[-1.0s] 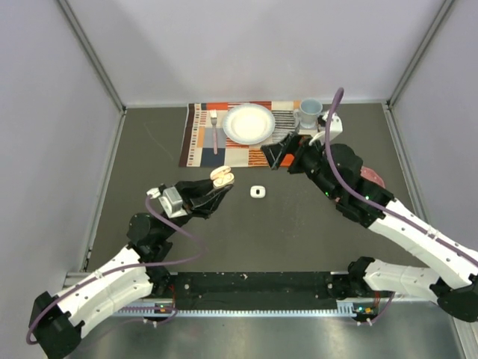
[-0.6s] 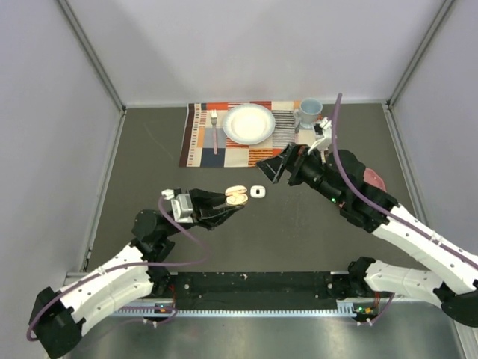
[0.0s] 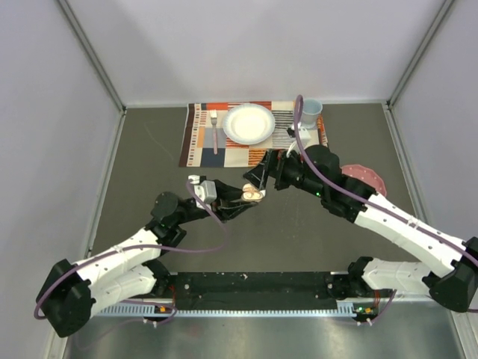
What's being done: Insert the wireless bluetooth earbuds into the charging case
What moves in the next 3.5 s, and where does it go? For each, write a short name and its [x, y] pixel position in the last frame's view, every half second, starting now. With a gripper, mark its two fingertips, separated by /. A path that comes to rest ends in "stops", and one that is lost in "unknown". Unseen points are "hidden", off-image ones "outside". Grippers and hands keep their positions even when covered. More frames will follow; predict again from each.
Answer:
pale pink earbud charging case: [252, 193] [249, 188] [261, 184] [264, 207] [263, 212] stops
robot's left gripper: [255, 193]/[257, 201] [253, 184]/[256, 191] [262, 185]/[265, 189] [265, 210]/[268, 210] [264, 215]/[268, 214] [263, 213]/[270, 210] [244, 214]/[255, 211] [202, 186]/[226, 183]
robot's right gripper: [244, 175]/[265, 171] [247, 174]/[269, 168] [285, 159]/[310, 161] [293, 161]/[319, 165] [299, 160]/[325, 165] [303, 160]/[328, 166] [304, 160]/[330, 167] [311, 161]/[337, 169]

